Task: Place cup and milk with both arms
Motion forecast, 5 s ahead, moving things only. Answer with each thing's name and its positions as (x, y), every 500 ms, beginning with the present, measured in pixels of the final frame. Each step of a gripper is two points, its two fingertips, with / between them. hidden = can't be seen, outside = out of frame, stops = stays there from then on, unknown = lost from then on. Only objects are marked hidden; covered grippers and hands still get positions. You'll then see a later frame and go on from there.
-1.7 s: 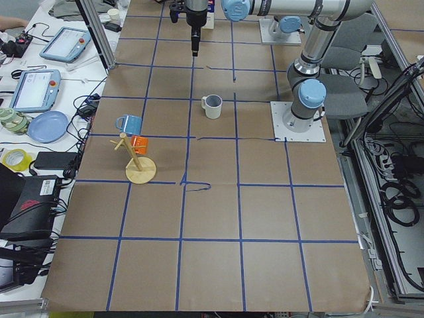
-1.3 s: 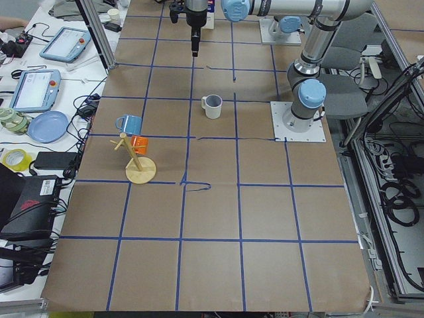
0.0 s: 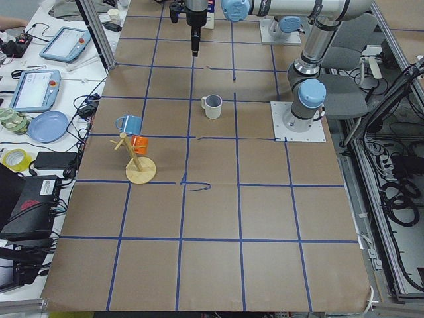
white mug: (213, 107) (213, 107) (213, 107) (213, 107) (213, 107) (213, 107) (213, 107) (211, 106) (205, 96) (197, 80) (189, 64)
robot's left gripper: (195, 57)/(196, 43) (195, 57)/(196, 43) (199, 60)/(199, 46) (202, 81)/(201, 67) (208, 101)/(209, 88) (212, 110)/(213, 97) (213, 116)/(213, 105) (211, 110)/(211, 109) (201, 92)/(201, 91) (192, 68)/(192, 67) (187, 60)/(186, 60)

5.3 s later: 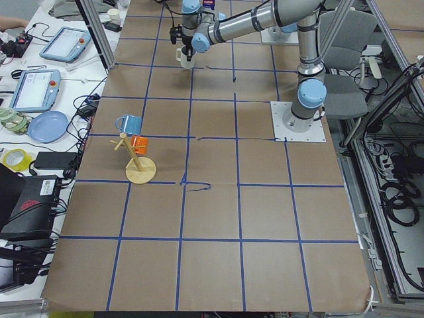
blue and white milk carton: (208, 14) (208, 14) (208, 14) (208, 14) (208, 14) (208, 14) (208, 14) (208, 14) (205, 12) (202, 10) (187, 15)
robot's left gripper: (189, 62)/(189, 61) (191, 64)/(191, 61) (186, 65)/(186, 55) (185, 69)/(187, 56) (191, 58)/(193, 44) stops
robot's right gripper: outside outside outside outside outside (209, 3)/outside (209, 4)/outside (210, 4)/outside (210, 3)/outside outside (190, 3)/outside

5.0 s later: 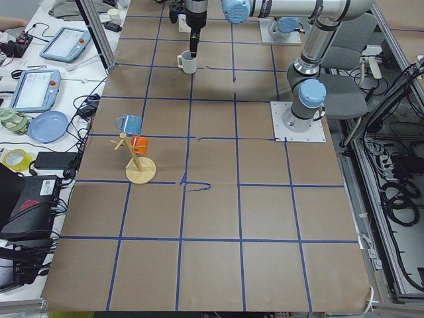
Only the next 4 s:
blue and white milk carton: (185, 16) (187, 25) (189, 33) (191, 41) stops
robot's right gripper: (189, 4)/(189, 0) (188, 20)/(188, 16) (192, 30)/(192, 26) (194, 35)/(194, 29) (193, 35)/(193, 25) (193, 20)/(193, 9) outside outside outside

